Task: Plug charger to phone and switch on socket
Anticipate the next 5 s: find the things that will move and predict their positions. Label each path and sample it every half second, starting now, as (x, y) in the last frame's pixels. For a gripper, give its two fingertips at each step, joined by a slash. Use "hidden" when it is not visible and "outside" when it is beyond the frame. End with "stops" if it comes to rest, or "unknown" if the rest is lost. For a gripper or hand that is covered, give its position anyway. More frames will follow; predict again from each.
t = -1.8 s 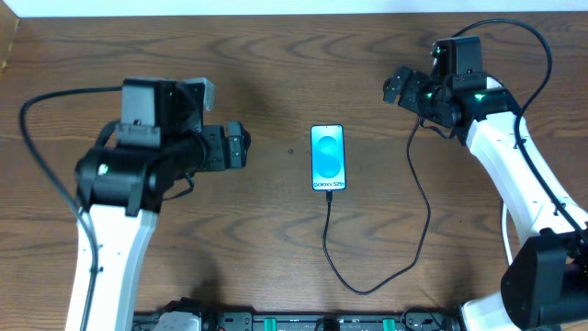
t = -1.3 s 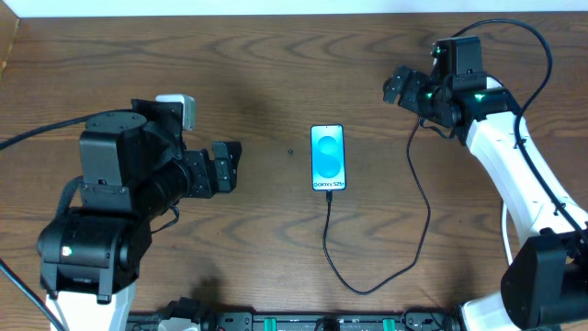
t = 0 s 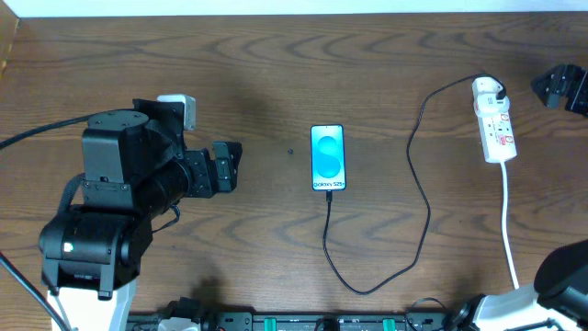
robot's right gripper: (535, 83)/(579, 95) (502, 106)/(534, 116) (481, 110)/(510, 120) (480, 105)/(510, 113) (476, 108)/(506, 114) (471, 107)/(503, 114) (470, 108)/(501, 118) (484, 108)/(522, 130) (544, 69)/outside stops

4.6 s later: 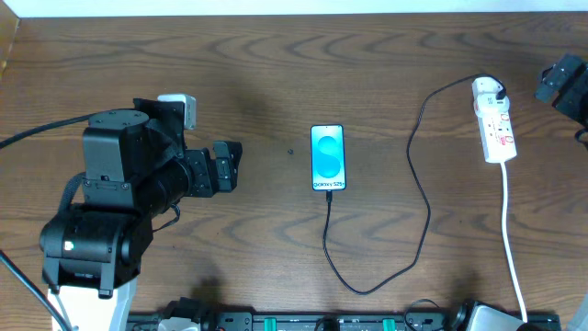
robot's left gripper: (190, 145)/(240, 147) (190, 145)/(240, 147) (183, 169)/(234, 172) (172, 183)/(222, 187) (152, 169)/(206, 174) (154, 166)/(208, 173) (161, 170)/(211, 175) (169, 187)/(214, 185) stops

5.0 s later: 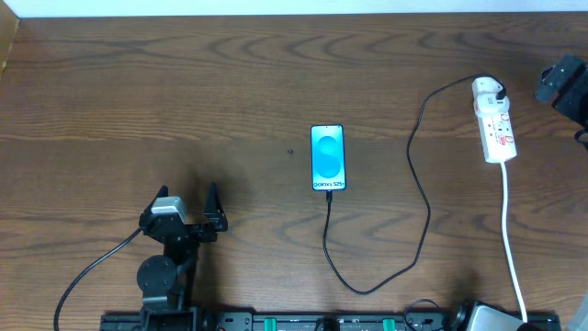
robot's right gripper: (546, 72)/outside (554, 72)/outside (480, 84)/(528, 101) (455, 148)/(498, 161) (452, 174)/(494, 185) (448, 181)/(492, 191) (446, 182)/(495, 185) (439, 184)/(490, 182) stops

